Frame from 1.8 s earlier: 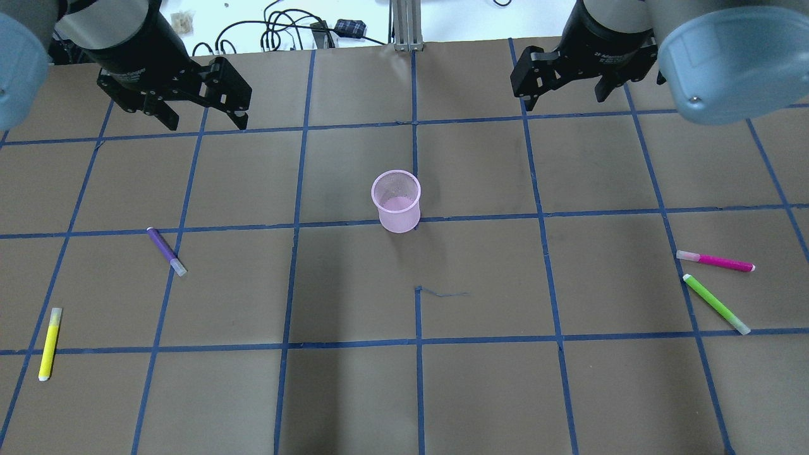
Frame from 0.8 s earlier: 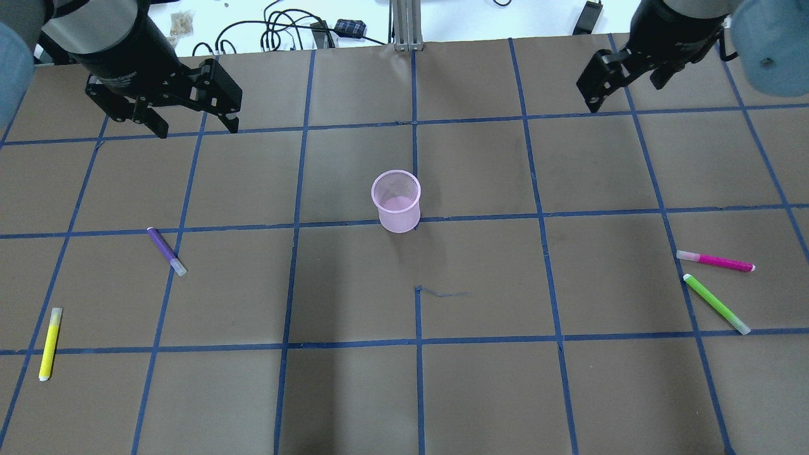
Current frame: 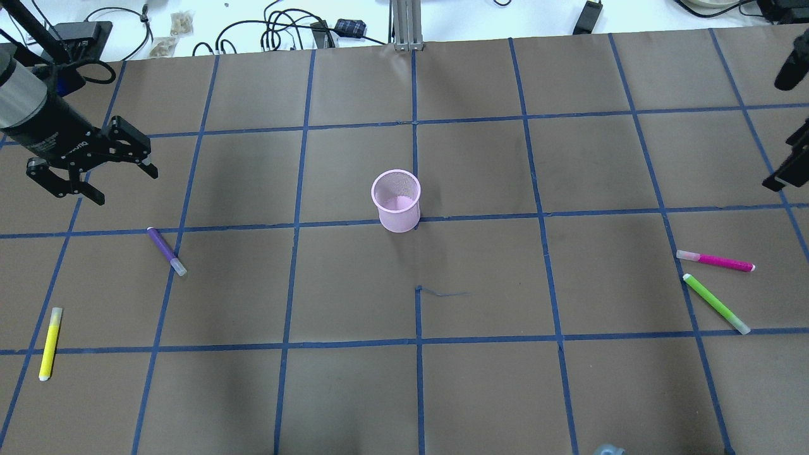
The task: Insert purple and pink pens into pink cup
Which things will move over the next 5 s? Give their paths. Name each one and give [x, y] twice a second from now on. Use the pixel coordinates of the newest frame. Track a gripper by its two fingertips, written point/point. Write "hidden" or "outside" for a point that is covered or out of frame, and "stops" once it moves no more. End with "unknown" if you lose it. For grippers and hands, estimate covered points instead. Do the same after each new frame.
pink pen: [715, 262] [715, 262] [715, 262] [715, 262] [715, 262] [716, 262] [716, 260] [717, 259] [729, 248] [742, 207] [694, 172]
robot's left gripper: [107, 201]/[155, 177] [115, 230]/[157, 204] [126, 234]/[164, 209] [136, 245]/[172, 219] [135, 252]/[172, 226] [132, 253]/[168, 230] [140, 252]/[169, 234] [152, 248]/[162, 241] [151, 242]/[158, 237] [148, 237]/[155, 232] [147, 234]/[154, 230]
robot's right gripper: [770, 188]/[792, 149] [789, 249]/[779, 201] [747, 268]/[736, 224] [732, 277]/[720, 236] [729, 275]/[718, 241] [724, 270]/[717, 247] [722, 270]/[715, 248] [719, 264]/[716, 256] [728, 255]/[726, 247] [755, 215]/[753, 206] [718, 168]/[715, 159]

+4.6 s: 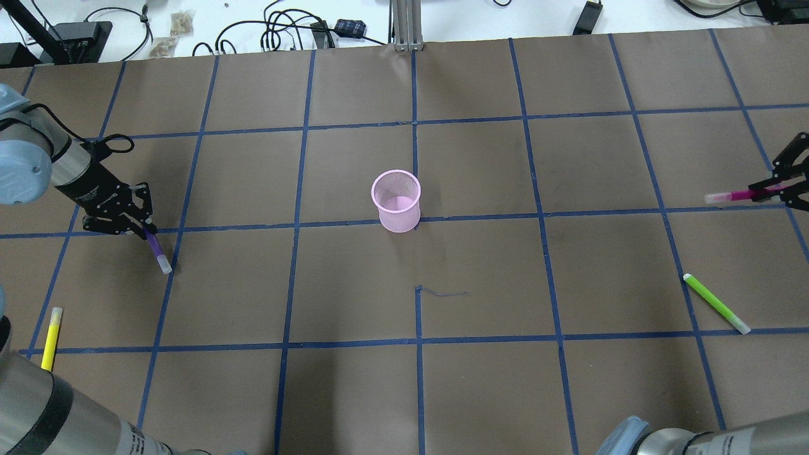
purple pen: [157, 249] [156, 248] [155, 248] [155, 248] [155, 247] [154, 244] [149, 227] [144, 214] [159, 201] [236, 189] [313, 176]
pink pen: [746, 195] [675, 163] [556, 157] [453, 152] [421, 166] hidden hidden hidden [401, 198] stops
robot's left gripper: [148, 236]/[155, 231] [147, 234]/[154, 230] [147, 234]/[154, 230] [146, 233]/[153, 229] [146, 233]/[153, 229] [146, 229]/[153, 225] [140, 210]/[148, 207] [132, 196]/[140, 192] [146, 180]/[155, 176] [238, 153]/[247, 148] [307, 149]/[314, 142]
robot's right gripper: [754, 200]/[751, 191] [692, 164]/[688, 154] [557, 162]/[555, 153] [459, 154]/[458, 145] [427, 165]/[426, 157] [420, 178]/[419, 170] [410, 187]/[409, 179] [405, 191]/[404, 181] [422, 174]/[420, 129] [495, 135]/[502, 82] [530, 147]/[545, 96]

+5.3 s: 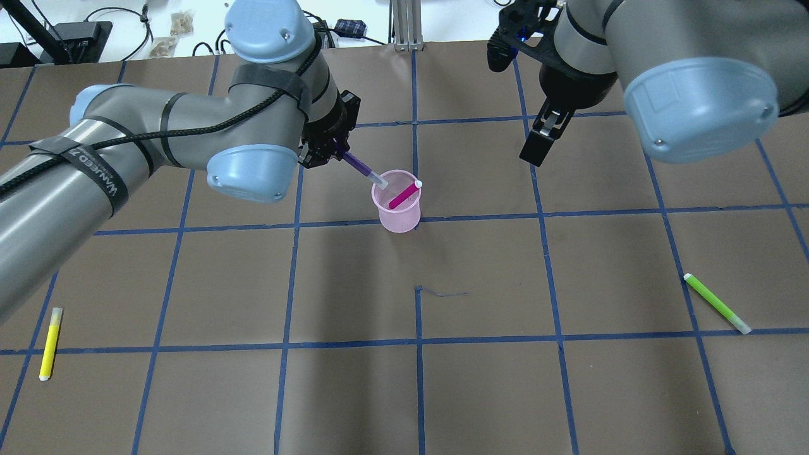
purple pen: [362, 168] [375, 175] [388, 181] [387, 188] [386, 194] stops
robot's left gripper: [336, 155]/[342, 148] [353, 158]/[359, 151] [362, 170]/[367, 163] [357, 178]/[362, 170] [359, 177]/[364, 170] [344, 180]/[363, 154] [323, 166]/[356, 128] [250, 156]/[289, 114] [160, 155]/[221, 129] [168, 140]/[238, 134] [178, 120]/[241, 117]
robot's right gripper: [531, 158]/[559, 110] [543, 137]/[598, 104] [557, 128]/[626, 116] [540, 123]/[608, 125] [544, 123]/[612, 125] stops

